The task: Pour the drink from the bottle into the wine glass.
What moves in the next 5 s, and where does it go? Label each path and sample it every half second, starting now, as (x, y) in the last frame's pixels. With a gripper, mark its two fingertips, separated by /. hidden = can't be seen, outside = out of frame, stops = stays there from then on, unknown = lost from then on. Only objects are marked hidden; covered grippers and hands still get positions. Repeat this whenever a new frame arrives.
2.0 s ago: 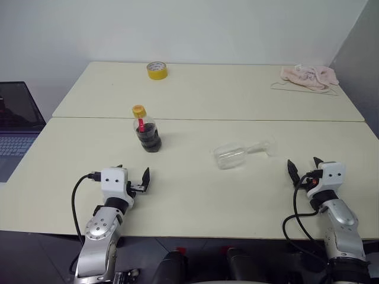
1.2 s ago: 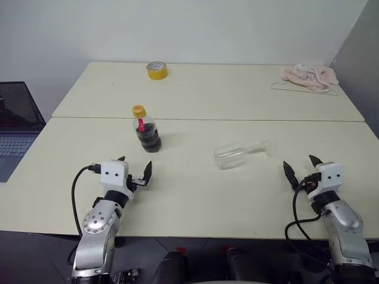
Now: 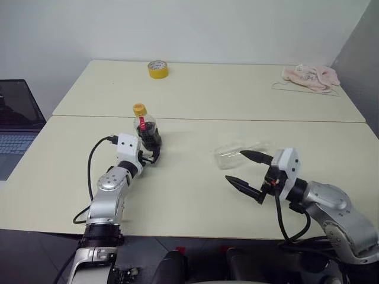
plastic bottle of dark drink: (147, 131) (148, 130) (155, 133) (169, 139) (179, 137) (182, 138) (184, 139) (188, 150) (183, 150) (171, 142) (173, 142)
yellow bottle cap: (139, 111) (141, 109) (151, 114) (169, 122) (183, 121) (186, 121) (187, 121) (188, 126) (184, 130) (176, 127) (179, 127)
left gripper: (135, 139)/(159, 145) (140, 130)/(163, 135) (148, 131)/(167, 135) (161, 136)/(178, 142) (171, 136)/(187, 142) (173, 137)/(189, 142) (176, 137)/(191, 144) (190, 143)/(199, 154) (181, 146)/(192, 156) (163, 140)/(178, 147) (164, 140)/(179, 146)
right gripper: (225, 176)/(240, 152) (217, 171)/(231, 146) (210, 157)/(226, 133) (198, 136)/(217, 117) (181, 127)/(202, 113) (178, 122)/(190, 114) (179, 123)/(186, 113) (180, 131)/(184, 116) (181, 134)/(191, 117) (178, 130)/(196, 115) (176, 128)/(191, 117)

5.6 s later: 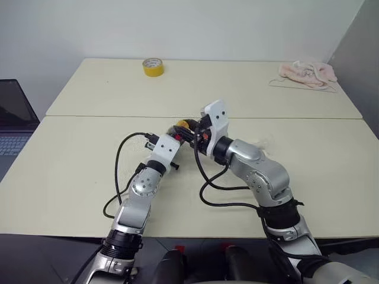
plastic bottle of dark drink: (175, 141) (181, 154) (183, 163) (176, 148) (169, 145) (169, 143) (168, 140) (170, 142) (175, 147) stops
yellow bottle cap: (182, 126) (185, 136) (185, 144) (178, 130) (174, 129) (174, 128) (170, 125) (174, 125) (179, 130) stops
left gripper: (166, 140)/(181, 146) (180, 149)/(190, 159) (188, 156)/(196, 169) (170, 143)/(184, 151) (160, 142)/(175, 148) (160, 141)/(175, 147) (159, 140)/(174, 145) (162, 140)/(178, 146) (167, 144)/(182, 150) stops
right gripper: (174, 127)/(184, 120) (176, 141)/(182, 129) (178, 151)/(183, 133) (175, 135)/(193, 111) (168, 132)/(189, 113) (175, 131)/(196, 113) (186, 132)/(206, 115) (171, 134)/(189, 113) (167, 133)/(185, 112) (172, 129)/(191, 111) (182, 135)/(201, 117)

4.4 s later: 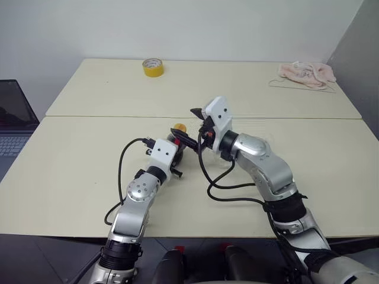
plastic bottle of dark drink: (175, 147) (175, 147) (174, 146) (173, 146) (175, 146) (179, 146) (183, 149) (186, 158) (176, 140) (175, 138) (174, 137)
yellow bottle cap: (179, 130) (180, 130) (178, 129) (178, 129) (178, 127) (180, 125) (181, 125) (178, 126) (227, 145) (282, 165) (288, 171)
left gripper: (167, 144)/(182, 150) (167, 144)/(183, 150) (166, 144)/(181, 150) (165, 144)/(181, 150) (168, 143)/(183, 150) (177, 140)/(189, 150) (185, 140)/(196, 151) (191, 149)/(201, 162) (172, 135)/(187, 144) (170, 134)/(185, 141) (169, 133)/(185, 141)
right gripper: (171, 128)/(190, 110) (176, 133)/(195, 115) (177, 136)/(196, 118) (171, 136)/(190, 119) (168, 133)/(185, 118) (171, 129)/(181, 116) (172, 127)/(178, 115) (171, 129)/(175, 118) (220, 147)/(225, 138) (274, 164)/(282, 159) (274, 175)/(294, 164)

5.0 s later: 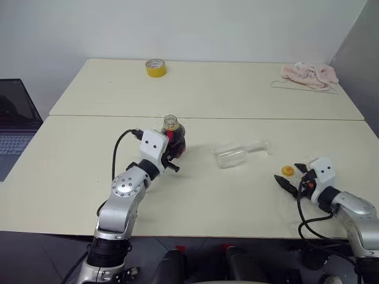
plastic bottle of dark drink: (174, 137) (143, 137) (133, 134) (131, 133) (132, 133) (134, 133) (133, 133) (131, 134) (130, 134) (128, 134) (127, 135)
clear wine glass: (242, 153) (242, 153) (242, 153) (242, 153) (243, 153) (244, 153) (244, 153) (244, 153) (239, 145) (232, 136) (225, 126)
left gripper: (169, 133)/(185, 141) (134, 137)/(153, 141) (125, 133)/(146, 136) (122, 135)/(147, 140) (127, 145)/(153, 152) (146, 160)/(169, 170) (169, 154)/(189, 170) (193, 149)/(209, 169) (186, 150)/(203, 170) (178, 152)/(196, 170) (170, 154)/(188, 170)
right gripper: (274, 175)/(294, 164) (221, 161)/(235, 134) (190, 165)/(201, 136) (185, 166)/(195, 136) (197, 169)/(208, 139) (221, 172)/(232, 145) (237, 164)/(246, 140) (253, 156)/(261, 135) (246, 150)/(252, 134) (238, 143)/(244, 133) (230, 135)/(235, 131)

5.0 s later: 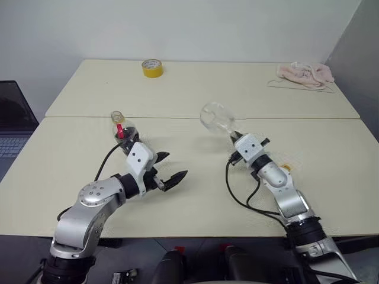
plastic bottle of dark drink: (127, 135) (127, 135) (127, 135) (127, 135) (128, 134) (128, 134) (128, 134) (136, 133) stops
clear wine glass: (225, 126) (211, 136) (213, 140) (217, 142) (222, 144) (223, 144) (223, 144) (228, 145) stops
left gripper: (170, 154)/(188, 170) (173, 157)/(189, 175) (177, 154)/(194, 172) (178, 154)/(195, 172) (179, 151)/(196, 171) (174, 149)/(192, 170) (162, 150)/(182, 167) (120, 159)/(148, 163) (113, 143)/(141, 149) (120, 136)/(146, 143) (123, 135)/(147, 143)
right gripper: (230, 135)/(235, 131) (207, 149)/(214, 147) (210, 150)/(217, 149) (209, 156)/(222, 151) (207, 167)/(226, 153) (215, 179)/(229, 160) (227, 197)/(239, 172) (228, 191)/(237, 162) (223, 196)/(229, 166) (220, 188)/(229, 159) (227, 173)/(239, 145)

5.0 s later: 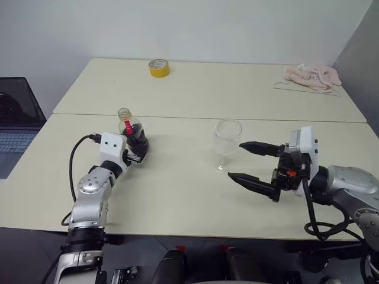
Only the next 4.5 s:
plastic bottle of dark drink: (134, 132) (134, 131) (131, 131) (124, 131) (124, 131) (127, 131) (147, 114) (186, 95) (205, 101) (207, 101)
left gripper: (123, 135)/(147, 143) (124, 133)/(142, 138) (120, 133)/(139, 137) (117, 133)/(142, 139) (117, 128)/(142, 134) (118, 130)/(137, 134) (139, 115)/(156, 120) (177, 95)/(192, 104) (197, 96)/(204, 109) (198, 92)/(201, 107)
right gripper: (227, 173)/(239, 145) (227, 172)/(239, 144) (226, 173)/(237, 144) (224, 176)/(236, 147) (223, 179)/(233, 150) (222, 177)/(233, 149) (236, 163)/(250, 136) (243, 153)/(261, 130) (235, 153)/(255, 131) (236, 159)/(255, 133)

